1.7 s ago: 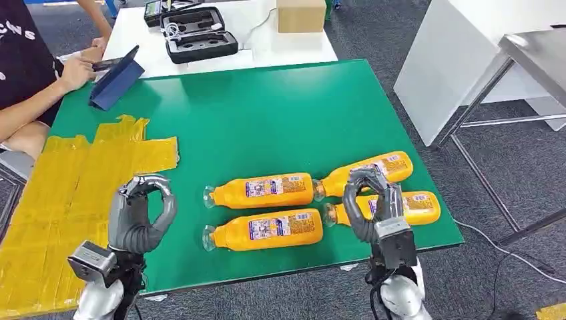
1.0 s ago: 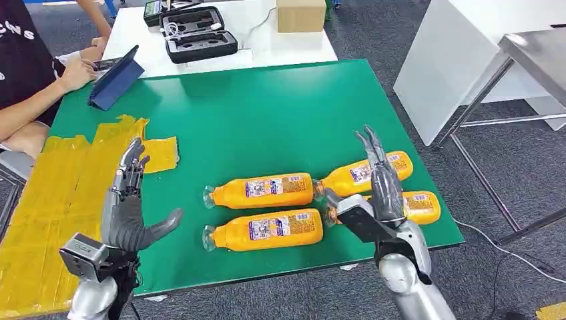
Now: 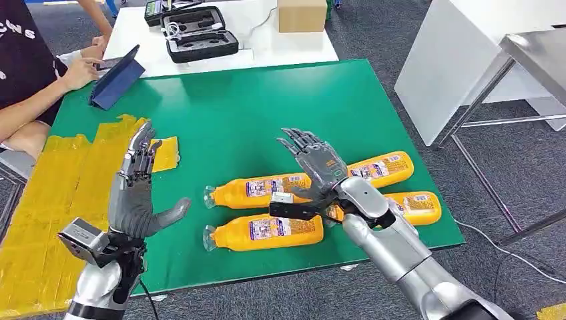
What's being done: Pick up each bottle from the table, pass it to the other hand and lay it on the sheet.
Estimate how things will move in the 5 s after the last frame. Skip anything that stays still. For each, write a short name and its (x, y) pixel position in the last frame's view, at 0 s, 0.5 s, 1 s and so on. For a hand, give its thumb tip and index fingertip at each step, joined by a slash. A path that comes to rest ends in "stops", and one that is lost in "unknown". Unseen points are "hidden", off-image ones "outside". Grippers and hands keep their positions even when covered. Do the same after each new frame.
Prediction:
orange detergent bottle: (262, 191) (262, 191) (262, 188) (262, 188) (263, 186) (265, 185) (266, 189) (265, 191) (268, 165) (299, 124) (339, 109)
left robot hand: (188, 202)/(149, 121) (196, 197)/(163, 120) (207, 193)/(175, 120) (210, 192)/(177, 120) (210, 195)/(178, 120) (210, 198)/(179, 122) (210, 201)/(180, 124) (210, 201)/(180, 124) (210, 202)/(180, 125) (210, 196)/(179, 123) (213, 190)/(191, 122)
right robot hand: (294, 191)/(278, 139) (288, 195)/(271, 147) (284, 197)/(270, 152) (283, 198)/(274, 162) (285, 198)/(275, 168) (289, 199)/(280, 167) (293, 202)/(286, 168) (294, 203)/(290, 171) (296, 184)/(296, 148) (306, 165)/(332, 130) (314, 160)/(357, 137)

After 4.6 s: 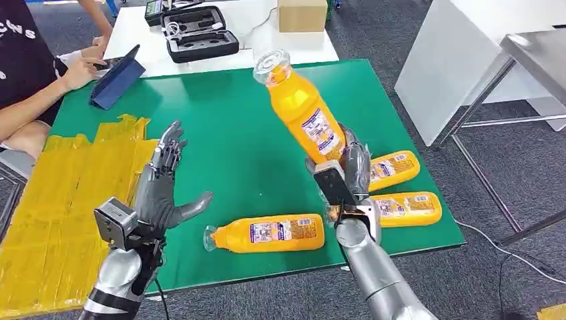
orange detergent bottle: (306, 115) (348, 108) (293, 128) (247, 149) (240, 151) (252, 146) (244, 154) (213, 175) (206, 173) (202, 170) (134, 126)
left robot hand: (210, 194)/(179, 122) (214, 189)/(195, 122) (222, 179)/(206, 114) (227, 178)/(208, 116) (229, 187)/(208, 123) (233, 200)/(218, 127) (234, 206)/(224, 127) (230, 199)/(222, 126) (218, 190)/(219, 139) (215, 184)/(212, 144) (149, 150)/(144, 103)
right robot hand: (309, 162)/(341, 126) (316, 159)/(361, 140) (277, 181)/(317, 148) (252, 198)/(283, 155) (250, 200)/(277, 156) (259, 193)/(288, 154) (257, 197)/(280, 156) (242, 213)/(252, 163) (240, 210)/(250, 162) (241, 208)/(251, 155) (275, 193)/(316, 123)
human hand on the left: (96, 65)/(108, 64) (94, 60)/(98, 68) stops

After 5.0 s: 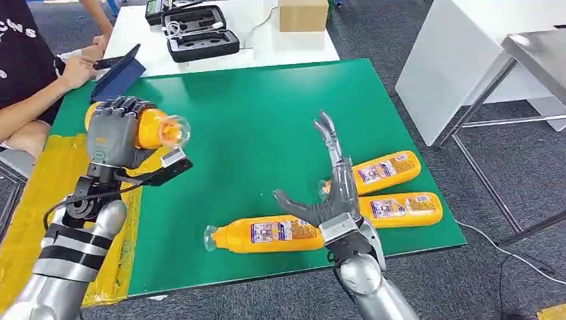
orange detergent bottle: (134, 126) (126, 149) (117, 173) (112, 189) (113, 196) (115, 194) (115, 194) (115, 189) (88, 65) (153, 81) (153, 81)
orange detergent bottle: (266, 234) (266, 234) (266, 234) (266, 234) (266, 232) (267, 227) (266, 226) (272, 215) (302, 155) (359, 128) (273, 149)
left robot hand: (149, 150)/(144, 103) (151, 166)/(146, 124) (154, 182)/(147, 145) (160, 191)/(153, 155) (182, 193)/(175, 141) (177, 194)/(169, 136) (180, 194)/(168, 134) (188, 198)/(169, 129) (198, 208)/(185, 133) (218, 199)/(214, 121) (225, 201)/(226, 119)
right robot hand: (275, 193)/(316, 123) (276, 203)/(301, 136) (277, 212)/(287, 149) (279, 224)/(277, 166) (281, 251)/(271, 203) (285, 248)/(273, 206) (285, 246)/(272, 203) (291, 238)/(284, 197) (306, 192)/(326, 146) (329, 167)/(382, 137) (275, 189)/(298, 142)
human hand on the left: (91, 59)/(97, 64) (91, 59)/(97, 64) (90, 59)/(96, 64) (90, 59)/(95, 65) (88, 59)/(93, 65) (94, 62)/(102, 66) (90, 55)/(100, 59) (91, 151)/(90, 179) (111, 78)/(144, 88) (159, 105)/(179, 113) (68, 34)/(75, 41)
human hand on the right: (93, 42)/(84, 53) (93, 42)/(84, 53) (92, 42)/(83, 53) (92, 42)/(83, 53) (90, 42)/(81, 53) (92, 43)/(83, 55) (90, 44)/(85, 56) (90, 44)/(95, 56) stops

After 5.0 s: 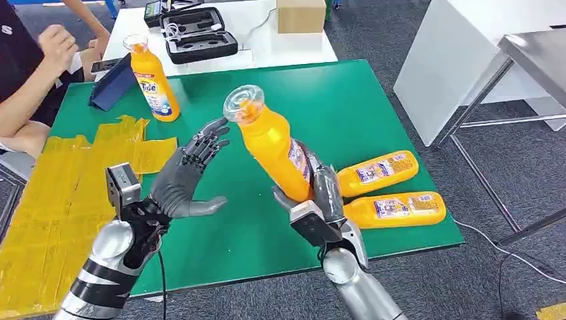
orange detergent bottle: (273, 149) (245, 166) (222, 180) (218, 180) (217, 176) (210, 168) (166, 144) (139, 150) (122, 175) (123, 183) (125, 186)
left robot hand: (225, 201)/(226, 119) (227, 202)/(230, 120) (229, 204)/(233, 120) (227, 205)/(234, 126) (224, 198)/(230, 147) (218, 186)/(218, 142) (176, 168)/(171, 123) (158, 170)/(150, 131) (155, 185)/(147, 157) (161, 194)/(154, 163) (183, 199)/(177, 163)
right robot hand: (275, 189)/(298, 142) (256, 203)/(271, 154) (241, 215)/(249, 162) (241, 214)/(248, 161) (238, 212)/(248, 158) (243, 209)/(262, 152) (286, 194)/(327, 132) (307, 188)/(358, 123) (312, 187)/(366, 123) stops
human hand on the left: (68, 34)/(75, 41) (86, 51)/(95, 54) (100, 64)/(111, 65) (97, 61)/(105, 66) (91, 62)/(98, 70) stops
human hand on the right: (90, 44)/(97, 56) (90, 44)/(90, 55) (90, 43)/(84, 55) stops

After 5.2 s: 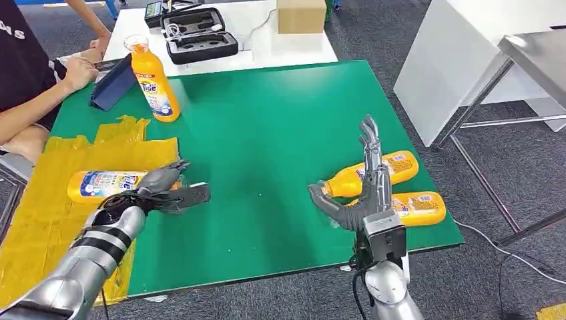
orange detergent bottle: (125, 187) (125, 187) (125, 187) (125, 187) (125, 187) (124, 188) (122, 189) (116, 131) (111, 87) stops
orange detergent bottle: (371, 174) (371, 174) (371, 174) (371, 174) (371, 174) (370, 173) (368, 171) (373, 176) (378, 181) (373, 172) (358, 153)
orange detergent bottle: (390, 210) (390, 210) (390, 210) (390, 210) (390, 210) (390, 212) (390, 216) (391, 218) (393, 220) stops
left robot hand: (196, 200)/(189, 163) (203, 216)/(210, 164) (184, 233)/(184, 155) (178, 225)/(166, 145) (175, 220)/(160, 141) (179, 217)/(164, 139) (183, 212)/(170, 137) (185, 211)/(171, 138) (187, 211)/(173, 139) (193, 213)/(181, 141) (205, 213)/(194, 142)
right robot hand: (311, 187)/(363, 124) (310, 188)/(344, 125) (348, 183)/(352, 126) (368, 184)/(372, 131) (377, 184)/(382, 133) (369, 188)/(369, 140) (355, 194)/(349, 151) (358, 195)/(353, 160) (363, 197)/(358, 166) (360, 189)/(357, 153) (347, 169)/(348, 134)
human hand on the left: (91, 61)/(98, 70) (89, 61)/(96, 70) (91, 61)/(98, 70) (91, 61)/(98, 70) (68, 62)/(75, 69) (73, 107)/(70, 122) (101, 165)/(84, 192) (105, 130)/(112, 150) (110, 106)/(135, 118) (95, 94)/(113, 103) (71, 75)/(78, 82)
human hand on the right: (90, 44)/(83, 55) (89, 43)/(82, 55) (90, 43)/(83, 55) (90, 43)/(83, 55) (91, 43)/(92, 55) (91, 43)/(99, 55) stops

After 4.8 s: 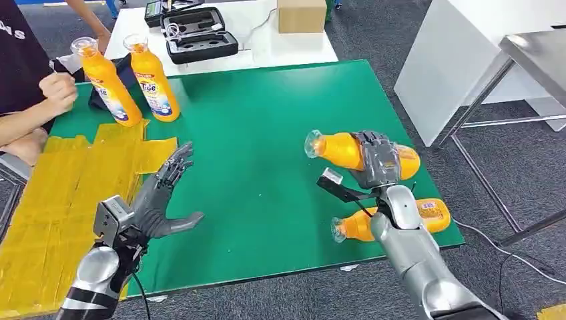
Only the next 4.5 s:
orange detergent bottle: (365, 155) (348, 151) (331, 148) (314, 144) (288, 141) (272, 141) (262, 141) (251, 143) (237, 147) (231, 148)
left robot hand: (202, 215)/(191, 143) (209, 210)/(199, 141) (216, 206)/(207, 138) (224, 202)/(215, 135) (229, 199)/(221, 133) (234, 201)/(228, 135) (238, 206)/(234, 142) (239, 205)/(233, 148) (241, 202)/(229, 160) (238, 201)/(227, 164)
right robot hand: (355, 173)/(353, 133) (336, 163)/(342, 134) (317, 153)/(331, 135) (299, 142)/(320, 135) (269, 145)/(294, 132) (252, 148)/(278, 131) (241, 151)/(268, 132) (230, 155)/(257, 132) (216, 162)/(245, 134) (210, 163)/(240, 135)
human hand on the left: (68, 76)/(75, 83) (75, 74)/(82, 81) (82, 72)/(89, 79) (88, 70)/(96, 77) stops

